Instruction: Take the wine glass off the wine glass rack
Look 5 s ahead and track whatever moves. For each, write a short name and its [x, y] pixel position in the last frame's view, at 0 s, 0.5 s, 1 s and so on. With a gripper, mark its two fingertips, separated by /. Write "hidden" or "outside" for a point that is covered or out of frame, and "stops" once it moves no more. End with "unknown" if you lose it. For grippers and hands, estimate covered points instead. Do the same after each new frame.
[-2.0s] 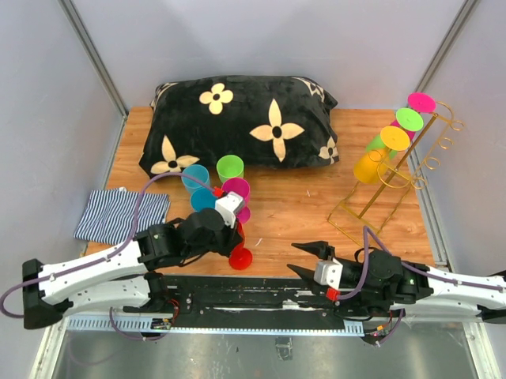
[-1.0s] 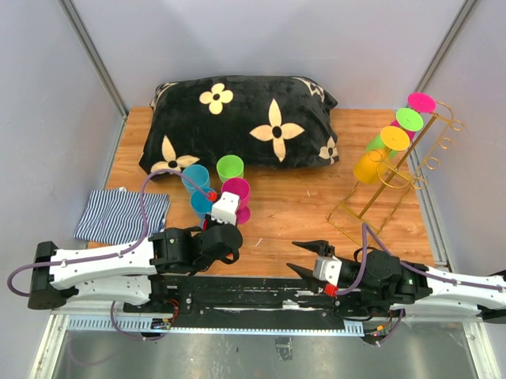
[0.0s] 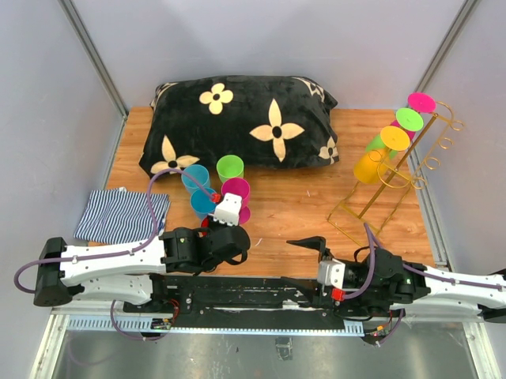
yellow wine glass: [379, 156] [379, 156] [379, 156] [379, 156] [379, 156] [379, 156] [379, 156] [379, 156] [379, 156] [382, 155] [389, 154]
robot's left gripper: [229, 228]/[232, 229] [221, 221]/[246, 229] [218, 205]/[246, 215] [212, 208]/[239, 217] [198, 177]/[228, 182] [183, 176]/[209, 178] [180, 190]/[204, 192] [182, 191]/[205, 193] [181, 191]/[204, 193] stops
robot's right gripper: [281, 276]/[285, 242] [282, 269]/[292, 233] [277, 221]/[301, 191] [347, 149]/[387, 136] [378, 136]/[415, 139] [392, 135]/[421, 146] [398, 139]/[414, 148] [399, 136]/[412, 144] [399, 135]/[408, 141] [400, 138]/[405, 142] [404, 138]/[405, 139]

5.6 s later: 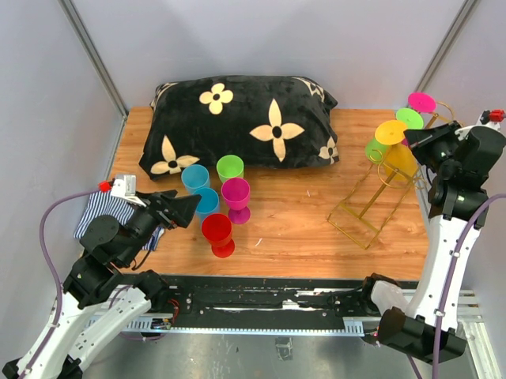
yellow wine glass: [397, 152] [385, 152] [377, 145] [356, 140] [332, 144] [300, 187] [295, 206] [294, 208] [290, 205] [284, 201] [281, 196]
robot's left gripper: [176, 191]/[199, 193] [175, 192]/[198, 194] [175, 192]/[197, 195] [178, 192]/[201, 195] [187, 190]/[208, 195] [214, 191]/[225, 201] [265, 205]/[273, 217] [284, 207]/[289, 214] [286, 213]/[286, 213] [278, 219]/[278, 219] [277, 214]/[278, 217]
robot's right gripper: [407, 131]/[407, 131] [403, 132]/[403, 132] [398, 126]/[398, 127] [386, 120]/[386, 121] [345, 123]/[345, 123] [308, 180]/[308, 180] [303, 198]/[303, 198] [302, 202]/[302, 202] [298, 214]/[301, 207] [287, 232]/[288, 223] [283, 227]/[283, 226]

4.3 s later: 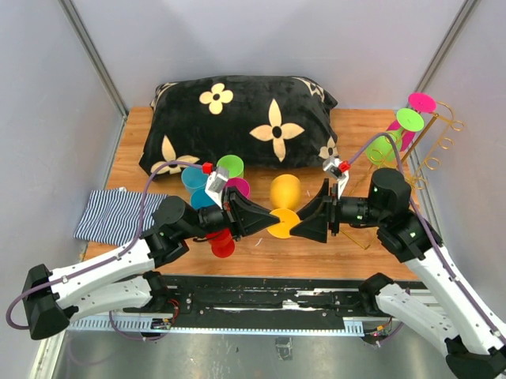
yellow wine glass: [285, 203] [282, 198] [279, 203] [276, 215] [278, 219] [280, 220] [280, 222] [279, 225] [278, 228] [277, 231] [275, 234]
robot's left gripper: [279, 218]/[279, 218] [278, 216]/[278, 217] [263, 200]/[272, 220] [242, 196]/[258, 211] [237, 192]/[252, 206] [240, 178]/[259, 188] [249, 180]/[259, 193] [256, 186]/[262, 202] [260, 193]/[263, 208] [268, 209]/[269, 223] [267, 219]/[265, 233]
robot's right gripper: [291, 231]/[293, 218] [283, 228]/[283, 227] [287, 236]/[287, 235] [284, 257]/[284, 256] [290, 256]/[290, 255] [292, 254]/[292, 254] [292, 255]/[292, 255] [291, 261]/[291, 260] [291, 262]/[291, 261] [290, 264]/[290, 263] [290, 265]/[290, 265]

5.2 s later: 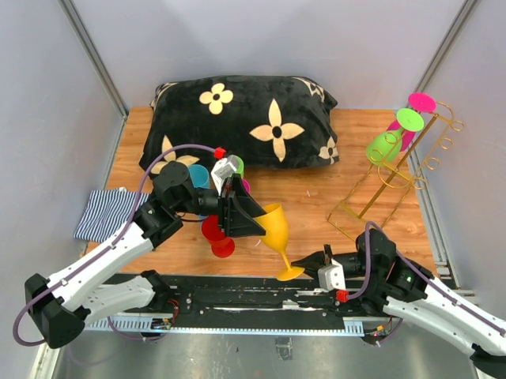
yellow wine glass: [275, 235] [278, 233] [280, 235] [281, 239] [280, 239] [278, 240] [275, 235] [270, 227] [263, 225] [257, 226] [252, 226]
robot's left gripper: [267, 218]/[265, 232] [266, 215]/[265, 229] [266, 217]/[264, 232] [270, 222]/[266, 236] [271, 224]/[268, 237] [269, 226]/[264, 240] [267, 239]/[267, 241] [265, 228]/[265, 228] [267, 229]/[267, 229] [267, 228]/[267, 229] [262, 228]/[263, 229]
robot's right gripper: [291, 265]/[291, 264] [295, 264]/[295, 263] [298, 265]/[298, 264] [301, 267]/[301, 267] [298, 268]/[298, 268] [297, 271]/[297, 271] [296, 273]/[296, 272] [301, 280]/[297, 257] [307, 278]/[308, 246] [307, 275]/[311, 241] [308, 274]/[312, 239]

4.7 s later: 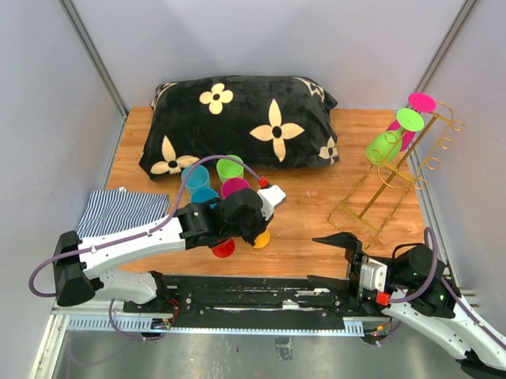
robot's left gripper: [264, 228]/[265, 228] [261, 227]/[262, 228] [261, 230]/[262, 231] [253, 223]/[262, 232] [246, 202]/[265, 219] [220, 182]/[244, 193] [208, 181]/[234, 193] [197, 180]/[225, 189] [192, 179]/[218, 187] stops
robot's right gripper: [308, 274]/[312, 240] [308, 273]/[312, 238] [309, 273]/[314, 238] [310, 271]/[316, 234] [313, 222]/[333, 189] [339, 151]/[376, 135] [400, 118]/[433, 124] [406, 121]/[426, 133] [414, 117]/[428, 128] [414, 118]/[425, 127] [414, 121]/[422, 128]

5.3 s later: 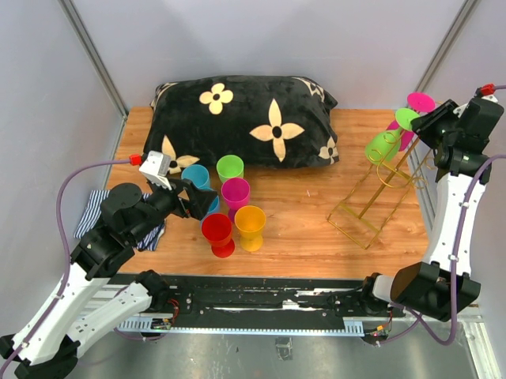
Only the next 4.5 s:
green wine glass: [390, 139] [387, 137] [386, 136] [393, 137] [401, 137] [407, 138] [403, 134] [401, 133] [398, 133] [395, 133]
robot's right gripper: [414, 121]/[420, 126] [417, 123]/[419, 126] [417, 123]/[421, 128] [414, 122]/[418, 127] [416, 120]/[416, 121] [416, 119]/[416, 119] [415, 113]/[415, 113] [416, 112]/[416, 113] [417, 112]/[417, 112] [409, 111]/[409, 111]

